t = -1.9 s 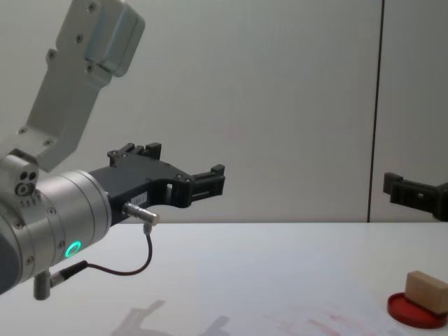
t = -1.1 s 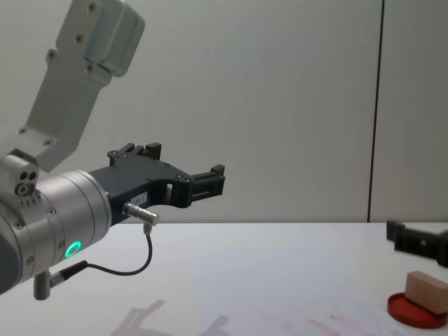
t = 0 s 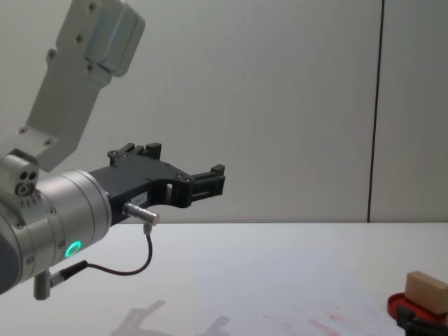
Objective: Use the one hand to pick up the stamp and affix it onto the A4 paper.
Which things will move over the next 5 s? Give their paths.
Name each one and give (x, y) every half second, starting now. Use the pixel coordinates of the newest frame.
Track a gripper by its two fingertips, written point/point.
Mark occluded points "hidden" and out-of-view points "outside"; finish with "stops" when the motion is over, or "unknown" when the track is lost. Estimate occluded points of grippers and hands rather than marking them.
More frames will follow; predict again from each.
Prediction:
wooden block stamp: (428, 293) (428, 293) (428, 293) (428, 293) (428, 293) (428, 293) (428, 293) (423, 295) (416, 267) (379, 239) (351, 248)
right gripper: (402, 316)/(447, 296) (415, 326)/(447, 305) (430, 329)/(447, 309) (426, 317)/(447, 298) (417, 302)/(447, 284) (406, 294)/(445, 278) (393, 295)/(438, 281) (403, 292)/(426, 286) (398, 265)/(419, 259) (361, 237)/(383, 231) (333, 246)/(355, 240)

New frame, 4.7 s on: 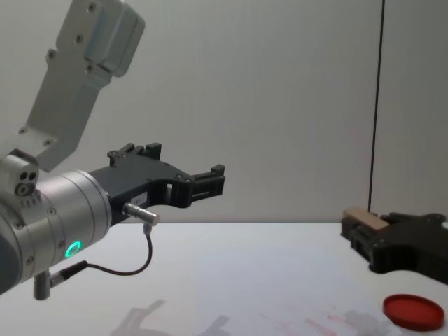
wooden block stamp: (365, 228) (342, 261) (319, 293) (304, 317) (301, 323) (309, 308) (329, 270) (360, 251) (397, 260) (415, 274) (418, 284)
right gripper: (346, 226)/(369, 220) (324, 259)/(346, 253) (301, 292)/(324, 285) (286, 316)/(308, 309) (283, 323)/(306, 316) (291, 307)/(313, 300) (311, 267)/(334, 262) (341, 247)/(365, 242) (380, 258)/(403, 252) (398, 272)/(420, 266) (397, 281)/(425, 273)

